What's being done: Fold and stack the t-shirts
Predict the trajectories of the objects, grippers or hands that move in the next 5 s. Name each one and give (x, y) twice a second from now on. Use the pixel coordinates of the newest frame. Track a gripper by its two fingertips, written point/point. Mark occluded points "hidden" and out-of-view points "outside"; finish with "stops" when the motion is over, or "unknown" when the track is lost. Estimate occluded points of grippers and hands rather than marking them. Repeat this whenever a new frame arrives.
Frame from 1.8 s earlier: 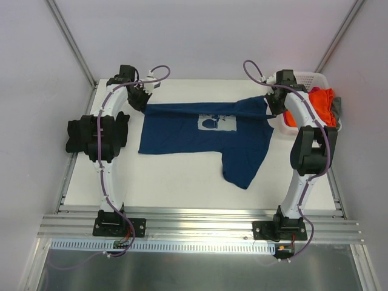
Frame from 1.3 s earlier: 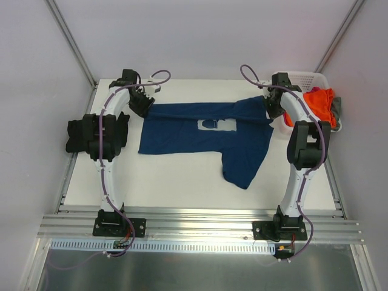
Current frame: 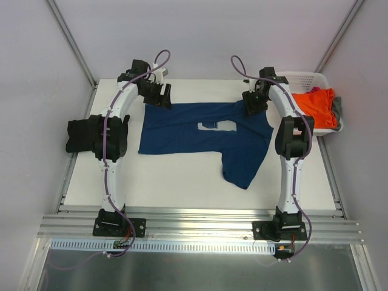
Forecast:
robot's left gripper: (160, 106)/(172, 108) (164, 114)/(175, 117) (165, 116)/(176, 119) (165, 115)/(177, 118) (170, 107)/(181, 109) (167, 106)/(176, 107) (164, 121)/(172, 120) (147, 140)/(157, 142) (141, 140)/(152, 144) (141, 132)/(152, 137) (142, 129)/(153, 134)
robot's right gripper: (246, 117)/(253, 115) (244, 115)/(252, 114) (246, 113)/(249, 112) (248, 118)/(248, 118) (241, 120)/(242, 120) (233, 135)/(245, 132) (252, 139)/(261, 136) (254, 175)/(259, 166) (248, 184)/(248, 175) (245, 183)/(244, 174) (245, 192)/(244, 186)

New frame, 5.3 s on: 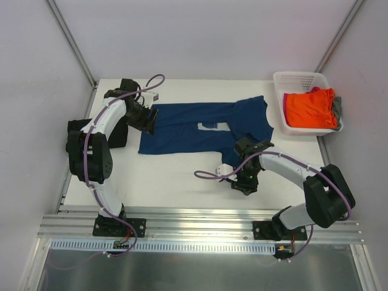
robot's left gripper: (142, 130)/(153, 134) (141, 129)/(152, 134) (134, 138)/(144, 145) (131, 146)/(142, 153) (131, 138)/(143, 145) (132, 138)/(143, 145) (132, 136)/(143, 143) (131, 142)/(142, 149) (126, 155)/(136, 163) (130, 149)/(140, 155) (136, 143)/(145, 150)
robot's right gripper: (246, 195)/(245, 189) (245, 190)/(245, 190) (240, 164)/(240, 164) (250, 179)/(249, 171) (250, 187)/(249, 180) (249, 189)/(247, 183) (249, 192)/(248, 189) (243, 168)/(243, 168) (244, 160)/(244, 160) stops

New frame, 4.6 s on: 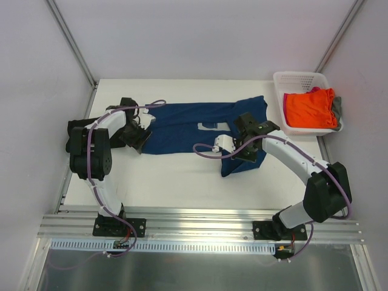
navy blue t-shirt: (213, 132) (213, 132) (213, 132) (213, 132) (213, 132) (211, 129) (210, 126) (210, 123) (210, 120) stops
robot's left gripper: (131, 146)/(141, 152) (139, 144)/(148, 151) (144, 151)/(146, 152) (140, 152)/(146, 157) (142, 152)/(147, 156) (141, 150)/(142, 151) (139, 132)/(139, 133) (144, 115)/(145, 116) (145, 118)/(145, 119) (144, 113)/(145, 113) (141, 117)/(142, 118)
robot's right gripper: (245, 160)/(245, 160) (247, 160)/(247, 160) (247, 160)/(247, 160) (247, 160)/(247, 160) (247, 159)/(247, 159) (251, 151)/(251, 151) (258, 134)/(258, 134) (259, 111)/(259, 111) (263, 91)/(263, 91) (265, 89)/(265, 89) (264, 92)/(264, 92)

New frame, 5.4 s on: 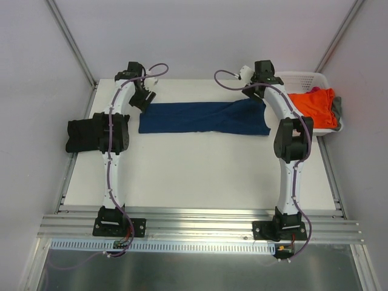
navy blue t-shirt: (207, 117) (207, 117) (207, 117) (207, 117) (207, 117) (207, 117) (210, 122) (214, 129) (214, 128) stops
robot's left gripper: (134, 105)/(145, 112) (159, 96)/(174, 106) (165, 115)/(180, 119) (165, 115)/(181, 119) (165, 114)/(180, 117) (164, 116)/(179, 119) (162, 114)/(178, 117) (161, 110)/(177, 114) (161, 115)/(177, 119) (159, 122)/(175, 126) (161, 130)/(177, 135)
robot's right gripper: (261, 98)/(271, 84) (246, 94)/(261, 81) (230, 127)/(244, 121) (235, 149)/(249, 146) (236, 133)/(249, 129) (234, 137)/(247, 134) (238, 148)/(252, 148) (242, 151)/(256, 151) (245, 138)/(260, 137) (242, 128)/(258, 126) (242, 115)/(258, 112)

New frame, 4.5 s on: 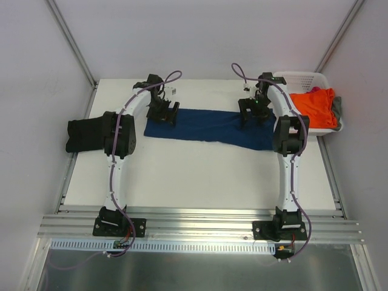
robot's left gripper: (159, 123)/(175, 127) (162, 130)/(178, 135) (172, 134)/(187, 142) (164, 127)/(180, 134) (157, 122)/(173, 128) (162, 120)/(178, 124) (162, 130)/(177, 133) (154, 139)/(170, 142) (148, 152)/(166, 156) (154, 121)/(170, 127) (150, 129)/(162, 133)
robot's right gripper: (242, 126)/(258, 125) (242, 114)/(258, 112) (241, 102)/(258, 98) (237, 112)/(253, 108) (247, 121)/(264, 121) (247, 123)/(263, 122) (246, 123)/(262, 122) (243, 117)/(259, 117) (238, 104)/(253, 102) (239, 89)/(256, 87) (248, 93)/(265, 93)

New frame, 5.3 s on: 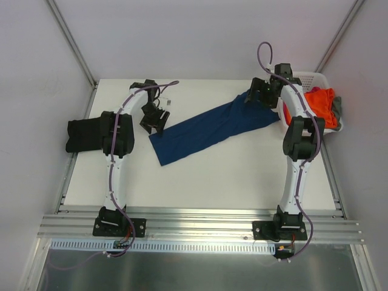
navy blue t-shirt: (216, 126) (216, 128) (206, 132) (204, 138) (202, 142) (200, 143) (200, 143) (201, 142) (201, 141) (202, 141) (210, 141)
robot's left gripper: (151, 134)/(161, 137) (156, 144)/(157, 144) (167, 161)/(167, 161) (170, 179)/(171, 179) (171, 181)/(178, 181) (176, 163)/(185, 166) (183, 172)/(190, 172) (195, 179)/(203, 179) (198, 176)/(205, 176) (196, 180)/(203, 180) (207, 180)/(215, 181)
robot's right gripper: (245, 103)/(260, 108) (240, 109)/(254, 116) (222, 99)/(234, 105) (208, 98)/(220, 104) (206, 97)/(218, 103) (203, 98)/(215, 103) (205, 98)/(217, 103) (209, 96)/(220, 101) (207, 96)/(219, 101) (208, 97)/(220, 101) (214, 97)/(226, 101)

